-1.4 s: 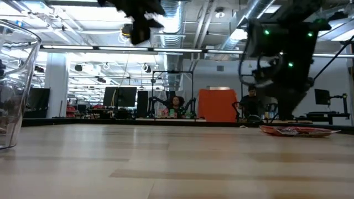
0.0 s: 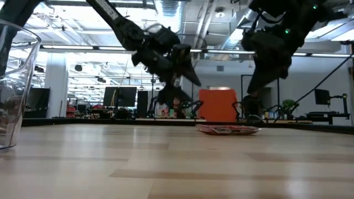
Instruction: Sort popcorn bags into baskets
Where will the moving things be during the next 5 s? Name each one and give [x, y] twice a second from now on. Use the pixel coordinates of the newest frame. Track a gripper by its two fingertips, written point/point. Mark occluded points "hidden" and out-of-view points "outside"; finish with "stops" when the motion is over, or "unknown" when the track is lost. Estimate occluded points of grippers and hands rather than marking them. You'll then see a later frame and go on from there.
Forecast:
red popcorn bag: [228, 130] [227, 130] [251, 134] [257, 134] [246, 133] [237, 131] [215, 89] hidden hidden hidden hidden
robot's left gripper: [195, 98]/[201, 84] [188, 114]/[198, 101] [186, 117]/[196, 103] [199, 133]/[210, 116] [209, 135]/[221, 116] [211, 133]/[220, 117] [210, 100]/[210, 99] outside outside outside outside
robot's right gripper: [248, 93]/[248, 93] [235, 128]/[235, 128] [275, 143]/[275, 143] [282, 144]/[282, 144] [271, 142]/[270, 142] [247, 135]/[247, 135] [260, 86]/[260, 86] [273, 61]/[273, 61] [262, 68]/[262, 68] stops

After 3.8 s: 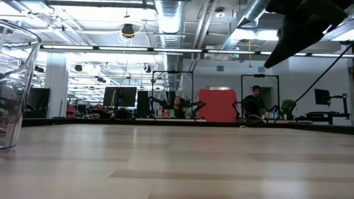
robot's left gripper: outside outside outside outside outside outside outside outside [69, 3]/outside [84, 31]/[69, 7] [82, 49]/[67, 29]
robot's right gripper: [266, 67]/[265, 67] [262, 68]/[261, 68] [262, 68]/[262, 68] [262, 68]/[262, 68] outside outside [245, 25]/[245, 26] [238, 28]/[238, 28] [254, 47]/[254, 48] [253, 62]/[252, 63] [261, 96]/[262, 98]

